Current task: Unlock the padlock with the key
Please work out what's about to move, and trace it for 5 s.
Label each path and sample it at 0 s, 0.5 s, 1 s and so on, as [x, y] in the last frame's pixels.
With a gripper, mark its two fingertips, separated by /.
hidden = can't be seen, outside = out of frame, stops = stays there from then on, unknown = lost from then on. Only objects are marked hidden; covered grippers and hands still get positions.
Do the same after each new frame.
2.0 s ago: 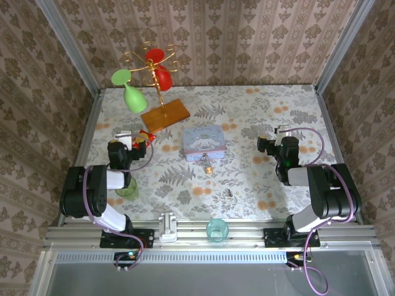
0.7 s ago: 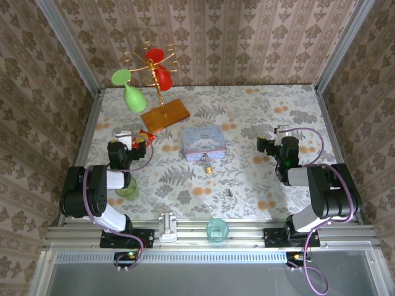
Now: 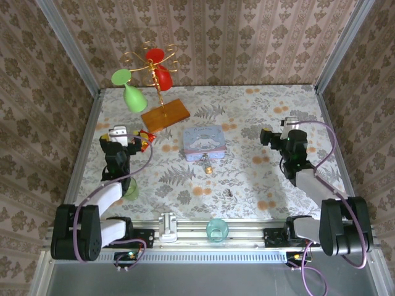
small metal key: [229, 193] [229, 193] hidden hidden hidden hidden hidden hidden hidden [214, 152] [211, 153]
robot's left gripper: [110, 134]/[133, 132] [121, 132]/[140, 126] [175, 150]/[194, 153] [186, 163]/[205, 165] [184, 165]/[204, 167] [185, 166]/[204, 168] [186, 166]/[205, 168] [189, 167]/[208, 168] [196, 164]/[213, 166] [208, 161]/[215, 149] [203, 159]/[205, 144]
robot's right gripper: [266, 129]/[288, 130] [244, 149]/[263, 149] [230, 184]/[241, 183] [228, 194]/[237, 193] [230, 193]/[235, 192] [229, 197]/[235, 196] [231, 197]/[233, 197] [237, 196]/[237, 196] [239, 182]/[239, 182] [224, 157]/[225, 157] [213, 151]/[213, 151]

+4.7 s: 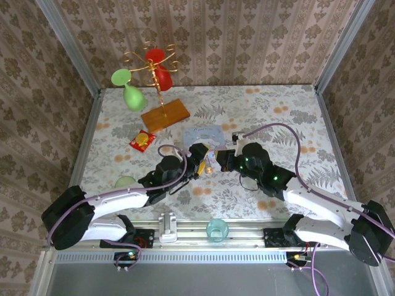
small metal key: [214, 152] [210, 154] [206, 160] [208, 160] [208, 161] [213, 160] [211, 158] [208, 157] [208, 157] [210, 158] [211, 154]
robot's left gripper: [205, 161]/[209, 147] [206, 156]/[206, 143] [209, 155]/[208, 144] [206, 152]/[206, 148] [207, 153]/[207, 153] [209, 137]/[209, 137] [212, 142]/[212, 142] [214, 144]/[214, 144] [215, 146]/[215, 146] [208, 140]/[212, 148] [185, 126]/[193, 132]
robot's right gripper: [217, 152]/[217, 152] [211, 155]/[211, 155] [205, 158]/[206, 158] [211, 160]/[211, 160] [213, 162]/[213, 162] [219, 158]/[227, 155] [212, 161]/[214, 155] [209, 160]/[210, 156] [209, 159]/[210, 157] [212, 158]/[212, 157] [214, 159]/[214, 159]

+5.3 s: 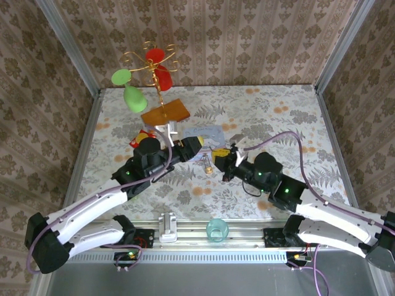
small metal key: [211, 149] hidden hidden hidden [197, 157] [199, 155] [201, 152] [203, 150] [205, 152] [206, 153] [209, 156]
robot's left gripper: [197, 140]/[202, 139] [199, 148]/[203, 144] [200, 149]/[202, 145] [200, 150]/[201, 148] [199, 149]/[199, 149] [201, 146]/[201, 146] [203, 143]/[203, 143] [204, 143]/[204, 143] [203, 143]/[203, 143] [203, 143]/[203, 143] [178, 137]/[189, 142]
robot's right gripper: [214, 152]/[214, 152] [214, 152]/[215, 151] [206, 155]/[207, 155] [201, 157]/[201, 156] [196, 159]/[204, 151] [209, 152]/[219, 143] [207, 153]/[208, 149] [205, 151]/[206, 148] [204, 150]/[204, 149] [203, 151]/[203, 151] [212, 157]/[212, 157]

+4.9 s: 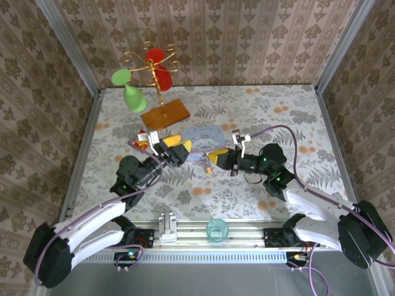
small metal key: [207, 154] [218, 162] [228, 170] [230, 168] [232, 166] [231, 170] [220, 175] [214, 172] [211, 168] [212, 166] [212, 163]
brass padlock: [208, 166] [208, 166] [208, 166] [208, 166] [209, 167] [209, 167] [207, 165] [206, 163] [206, 161] stops
robot's left gripper: [181, 136]/[190, 141] [185, 160]/[201, 159] [199, 163]/[210, 162] [204, 162]/[210, 161] [206, 162]/[209, 161] [208, 162]/[209, 162] [207, 161]/[207, 161] [205, 158]/[205, 158] [205, 157]/[205, 156] stops
robot's right gripper: [210, 156]/[210, 155] [226, 162]/[226, 162] [232, 171]/[232, 171] [232, 169]/[232, 169] [235, 167]/[235, 167] [234, 172]/[234, 172] [225, 177]/[225, 177] [216, 173]/[216, 173] [214, 170]/[215, 170] [215, 168]/[215, 168] [214, 165]/[214, 165]

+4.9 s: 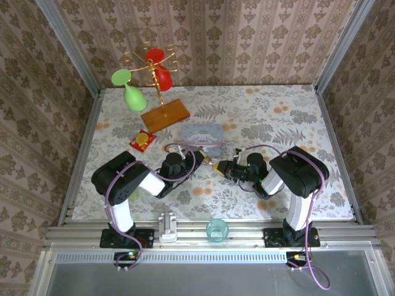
robot's left gripper: [205, 154]/[205, 154] [204, 153]/[204, 153] [202, 153]/[203, 153] [205, 155]/[205, 155] [205, 154]/[205, 154] [205, 159]/[206, 157] [205, 160]/[209, 156] [209, 165]/[213, 161] [204, 162]/[208, 158] [205, 162]/[207, 160] [206, 162]/[207, 161]

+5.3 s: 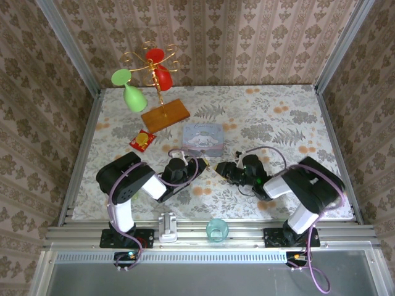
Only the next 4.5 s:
robot's right gripper: [214, 168]/[218, 171] [214, 169]/[220, 168] [205, 175]/[210, 174] [207, 172]/[211, 172] [208, 173]/[210, 173] [216, 168]/[220, 168] [210, 170]/[216, 167] [210, 173]/[216, 169] [209, 174]/[215, 169] [210, 170]/[211, 170]

